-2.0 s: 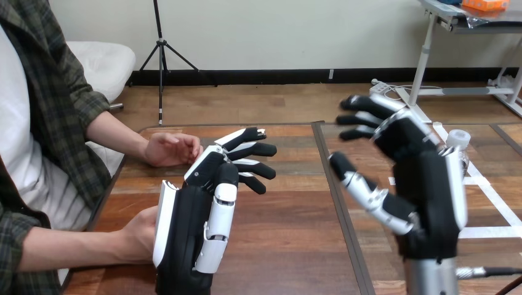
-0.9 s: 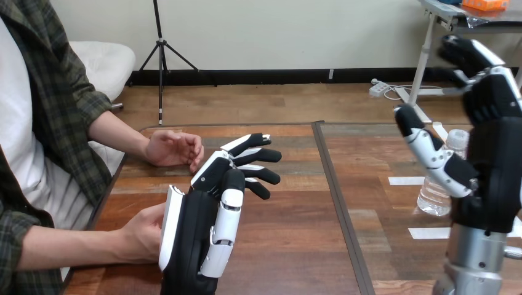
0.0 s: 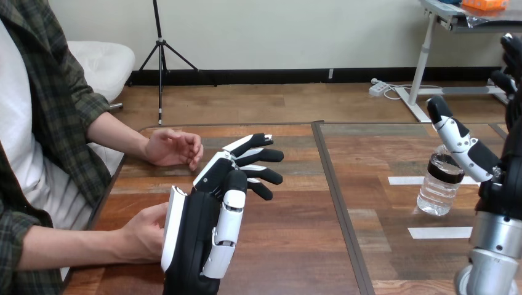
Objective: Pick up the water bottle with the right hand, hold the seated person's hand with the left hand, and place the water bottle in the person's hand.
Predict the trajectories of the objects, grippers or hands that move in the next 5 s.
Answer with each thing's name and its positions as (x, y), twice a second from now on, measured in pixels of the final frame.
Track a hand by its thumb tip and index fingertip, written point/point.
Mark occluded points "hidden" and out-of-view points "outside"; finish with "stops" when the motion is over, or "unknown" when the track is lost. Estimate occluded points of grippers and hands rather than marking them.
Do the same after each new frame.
right robot hand: (431, 100)/(506, 37) (437, 102)/(515, 43) (430, 112)/(503, 56) (424, 122)/(492, 69) (417, 134)/(480, 87) (415, 142)/(475, 100) (413, 146)/(471, 106) (415, 148)/(471, 108) (414, 152)/(468, 113) (415, 157)/(469, 118) (412, 158)/(466, 121)
human hand on the right: (179, 135)/(199, 147) (179, 137)/(199, 147) (179, 139)/(199, 149) (179, 141)/(199, 150) (178, 144)/(198, 152) (178, 148)/(196, 155) (177, 152)/(194, 157) (176, 154)/(193, 159) (175, 156)/(192, 160) (175, 157)/(188, 163) (173, 160)/(181, 167)

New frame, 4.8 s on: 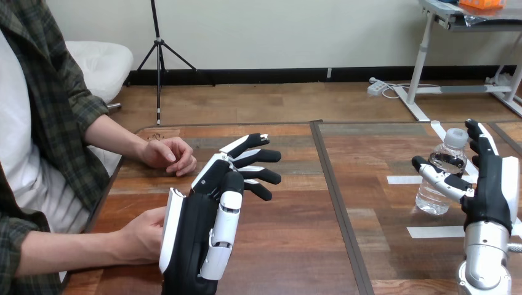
clear water bottle: (443, 174) (443, 174) (441, 172) (439, 171) (436, 170) (435, 169) (433, 169) (429, 167) (426, 166) (423, 165) (420, 164)
right robot hand: (414, 160)/(468, 121) (409, 156)/(462, 120) (406, 156)/(456, 119) (403, 155)/(449, 118) (401, 154)/(446, 118) (401, 153)/(442, 118) (400, 152)/(440, 118) (396, 152)/(433, 117) (393, 151)/(430, 116) (389, 150)/(427, 114) (386, 150)/(424, 112)
human hand on the right: (174, 159)/(183, 166) (172, 162)/(178, 168) (172, 163)/(177, 168) (171, 163)/(176, 168) (171, 163)/(176, 168) (174, 161)/(177, 167) (174, 161)/(177, 167) (174, 161)/(177, 167) (173, 160)/(175, 167) (172, 160)/(172, 167) (171, 159)/(170, 167)

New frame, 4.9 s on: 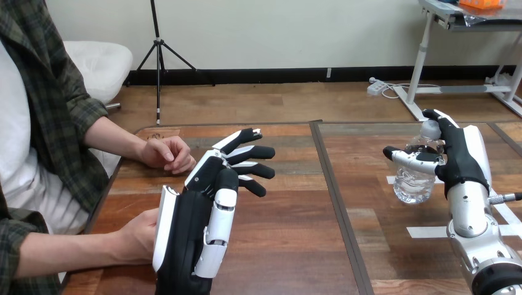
clear water bottle: (420, 164) (420, 164) (420, 164) (419, 165) (411, 166) (402, 168) (400, 168) (400, 168) (397, 167) (388, 165) (384, 165)
right robot hand: (386, 150)/(424, 112) (385, 149)/(425, 112) (385, 148)/(425, 112) (387, 145)/(428, 114) (385, 150)/(426, 127) (383, 153)/(422, 141) (383, 154)/(421, 143) (380, 157)/(419, 144) (372, 163)/(412, 146) (365, 175)/(404, 149) (363, 183)/(404, 154)
human hand on the right: (171, 159)/(170, 167) (170, 160)/(170, 168) (170, 161)/(170, 169) (166, 151)/(168, 167) (166, 150)/(173, 163) (167, 150)/(180, 158) (167, 149)/(185, 157) (167, 150)/(181, 161) (167, 152)/(176, 165) (167, 155)/(171, 169) (167, 156)/(170, 170)

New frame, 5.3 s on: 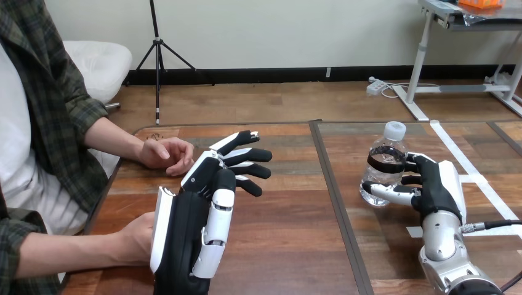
clear water bottle: (384, 165) (384, 165) (381, 167) (382, 166) (383, 165) (382, 166) (378, 167) (375, 167) (371, 168) (366, 171) (361, 172)
right robot hand: (364, 186)/(405, 156) (367, 190)/(403, 161) (366, 190)/(398, 165) (368, 185)/(400, 164) (369, 177)/(404, 160) (362, 174)/(402, 158) (350, 173)/(395, 157) (342, 173)/(390, 156) (339, 175)/(387, 155) (339, 173)/(373, 155) (335, 172)/(361, 156)

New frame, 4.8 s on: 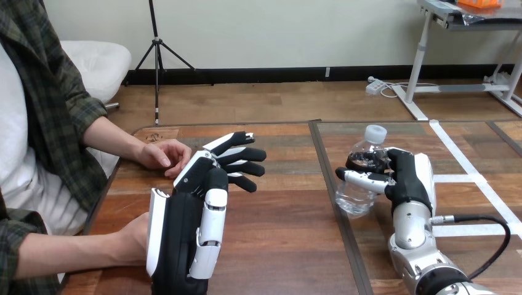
clear water bottle: (364, 172) (358, 172) (357, 172) (356, 172) (353, 168) (350, 160) (348, 154) (346, 152) (338, 155) (329, 160) (318, 161)
left robot hand: (218, 170)/(266, 155) (219, 170)/(267, 154) (217, 170)/(266, 156) (216, 170)/(266, 158) (215, 170)/(265, 160) (215, 171)/(265, 160) (213, 170)/(262, 161) (213, 172)/(254, 162) (214, 188)/(236, 165) (216, 211)/(214, 169) (202, 233)/(186, 171)
right robot hand: (337, 171)/(365, 156) (332, 173)/(355, 156) (331, 173)/(352, 156) (329, 174)/(348, 156) (326, 170)/(344, 152) (322, 164)/(340, 145) (320, 158)/(338, 138) (317, 158)/(336, 137) (311, 163)/(329, 138) (301, 169)/(319, 140) (290, 172)/(307, 140)
human hand on the right: (168, 165)/(168, 174) (169, 165)/(168, 174) (169, 165)/(168, 174) (169, 166)/(168, 174) (170, 166)/(168, 174) (170, 166)/(169, 174) (170, 167)/(169, 174) (171, 167)/(170, 174) (172, 166)/(175, 171) (174, 166)/(182, 168) (175, 165)/(181, 169)

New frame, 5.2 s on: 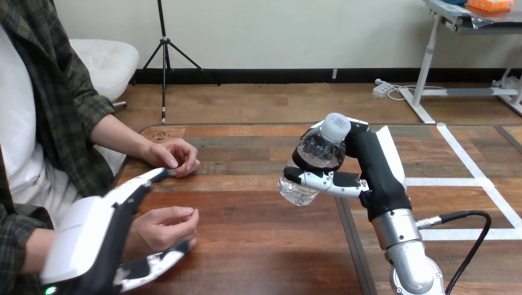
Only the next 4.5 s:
clear water bottle: (314, 161) (313, 162) (312, 168) (312, 172) (311, 174) stops
left robot hand: (193, 241)/(173, 172) (149, 257)/(126, 179) (120, 272)/(101, 187) (110, 289)/(94, 199) (116, 289)/(107, 203) (118, 285)/(115, 204) (123, 279)/(123, 201) (128, 271)/(129, 197) (132, 267)/(132, 198) (136, 263)/(134, 200)
right robot hand: (285, 172)/(302, 139) (284, 174)/(300, 140) (283, 182)/(299, 145) (283, 186)/(299, 150) (282, 188)/(297, 152) stops

